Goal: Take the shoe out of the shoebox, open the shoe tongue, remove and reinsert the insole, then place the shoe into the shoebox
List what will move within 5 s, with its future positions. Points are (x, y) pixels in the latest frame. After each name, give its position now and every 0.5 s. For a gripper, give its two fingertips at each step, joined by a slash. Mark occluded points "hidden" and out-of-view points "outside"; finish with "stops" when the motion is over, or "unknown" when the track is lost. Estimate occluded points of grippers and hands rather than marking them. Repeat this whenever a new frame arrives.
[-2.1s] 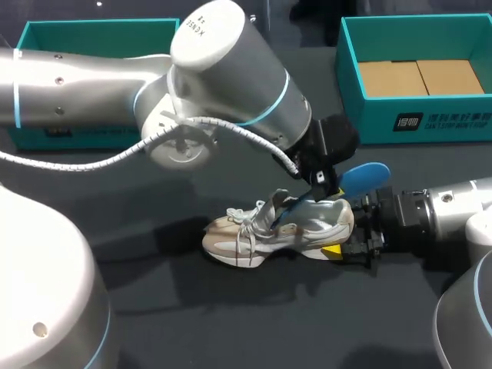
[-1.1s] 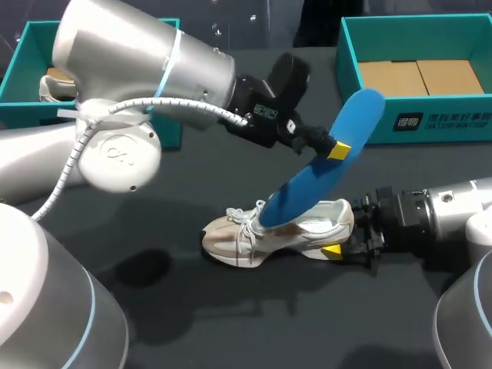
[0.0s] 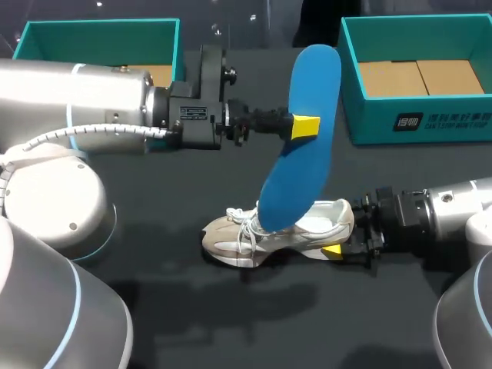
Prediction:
blue and black insole: (304, 143) (282, 148) (269, 152) (264, 153) stops
robot's left gripper: (319, 125)/(319, 126) (297, 132)/(297, 133) (281, 137)/(281, 138) stops
robot's right gripper: (323, 250)/(320, 219) (323, 250)/(320, 219) (323, 250)/(320, 219) (327, 251)/(325, 218) (349, 252)/(347, 218) (354, 250)/(354, 216) (351, 247)/(352, 213) (345, 245)/(348, 209) (333, 230)/(335, 192) (313, 219)/(314, 182) (297, 223)/(298, 187)

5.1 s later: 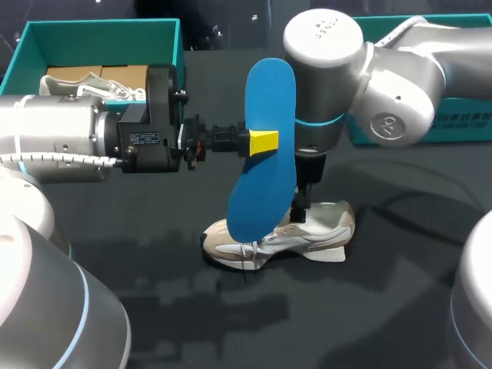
white and beige sneaker: (280, 235) (280, 235) (281, 235) (285, 227) (289, 220) (287, 220) (286, 222) (286, 225) stops
robot's right gripper: (296, 224)/(297, 190) (292, 223)/(293, 208) (296, 219)/(296, 217) (302, 213)/(302, 211) (307, 216)/(309, 216) (301, 218)/(302, 218) (300, 222)/(302, 222) (301, 229)/(302, 228) (291, 226)/(306, 227) (299, 210)/(334, 214) (304, 199)/(337, 206)

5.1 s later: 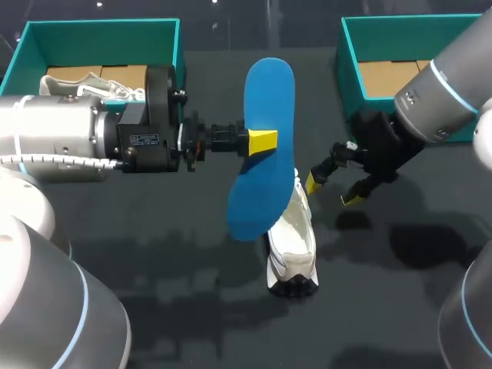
blue and black insole: (264, 151) (255, 132) (256, 129) (260, 132) (265, 135) (268, 141) (270, 144) (275, 145) (278, 147) (280, 151) (279, 152)
robot's left gripper: (276, 137)/(276, 138) (261, 131)/(261, 133) (266, 121)/(266, 124) (265, 139)/(265, 142) (275, 146)/(275, 149) (275, 154)/(275, 156) (275, 156)/(275, 158) (285, 159)/(285, 161) (287, 164)/(287, 165) (289, 167)/(289, 169) (289, 169)/(289, 170)
robot's right gripper: (307, 192)/(339, 201) (322, 178)/(349, 192) (323, 175)/(348, 190) (325, 152)/(344, 174) (326, 151)/(340, 177) (322, 136)/(334, 165) (300, 123)/(311, 152) (286, 127)/(294, 153) (286, 133)/(290, 150) (279, 137)/(281, 148) (278, 142)/(279, 147)

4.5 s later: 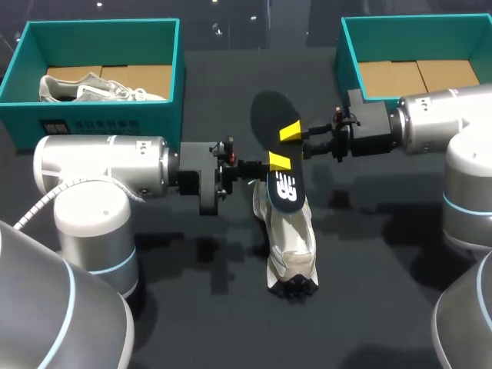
blue and black insole: (280, 151) (279, 152) (281, 154) (284, 156) (286, 160) stops
robot's left gripper: (289, 167)/(289, 169) (289, 169)/(289, 170) (291, 172)/(291, 173) (290, 161)/(287, 175) (253, 129)/(243, 161) (246, 105)/(232, 140) (264, 87)/(233, 118) (291, 72)/(251, 98) (309, 67)/(260, 83) (321, 69)/(269, 73) (329, 71)/(278, 72)
robot's right gripper: (279, 137)/(281, 148) (278, 142)/(279, 147) (277, 144)/(277, 146) (278, 146)/(278, 148) (282, 153)/(282, 155) stops

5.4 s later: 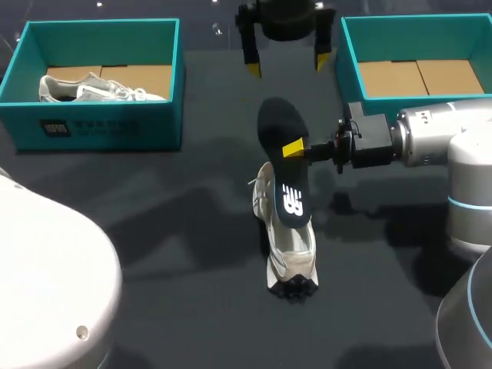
blue and black insole: (286, 161) (286, 161) (286, 161) (286, 161) (286, 161) (286, 161) (282, 159) (276, 160) (270, 164) (266, 166) (265, 166)
robot's left gripper: (314, 68)/(263, 75) (282, 69)/(234, 85) (269, 77)/(226, 101) (263, 81)/(225, 108) (253, 87)/(225, 118) (247, 99)/(225, 132) (250, 113)/(236, 146) (260, 126)/(251, 156) (264, 136)/(260, 155) (270, 137)/(269, 150) (275, 140)/(274, 146)
robot's right gripper: (282, 153)/(282, 155) (282, 153)/(282, 155) (282, 153)/(282, 155) (282, 153)/(283, 155) (282, 153)/(283, 155) (282, 153)/(282, 155) (278, 150)/(278, 151) (270, 153)/(270, 155) (265, 156)/(265, 158) (261, 156)/(261, 158) (260, 156)/(260, 157)

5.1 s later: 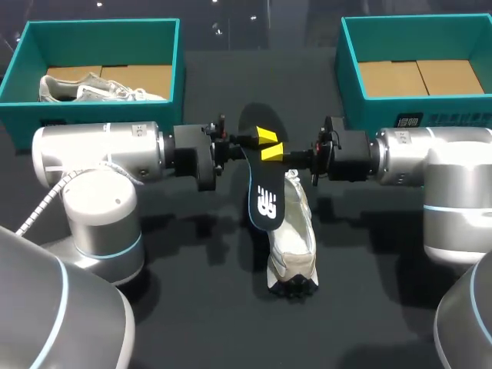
blue and black insole: (264, 166) (265, 168) (253, 167) (242, 169) (246, 174) (247, 174) (257, 183) (265, 199) (274, 208) (283, 217) (284, 218)
robot's left gripper: (276, 140)/(275, 147) (276, 145)/(276, 147) (264, 145)/(264, 147) (254, 146)/(254, 148) (262, 160)/(262, 163) (260, 160)/(260, 163) (271, 187)/(270, 190) (272, 198)/(272, 201) (283, 214)/(282, 217) (294, 222)/(293, 225) (296, 223)/(296, 226)
robot's right gripper: (261, 156)/(261, 158) (262, 157)/(262, 159) (288, 157)/(289, 171) (304, 157)/(313, 169) (327, 185)/(342, 179) (343, 200)/(357, 184) (354, 240)/(363, 207) (357, 251)/(361, 216) (338, 255)/(337, 216) (328, 257)/(326, 220) (327, 259)/(324, 221)

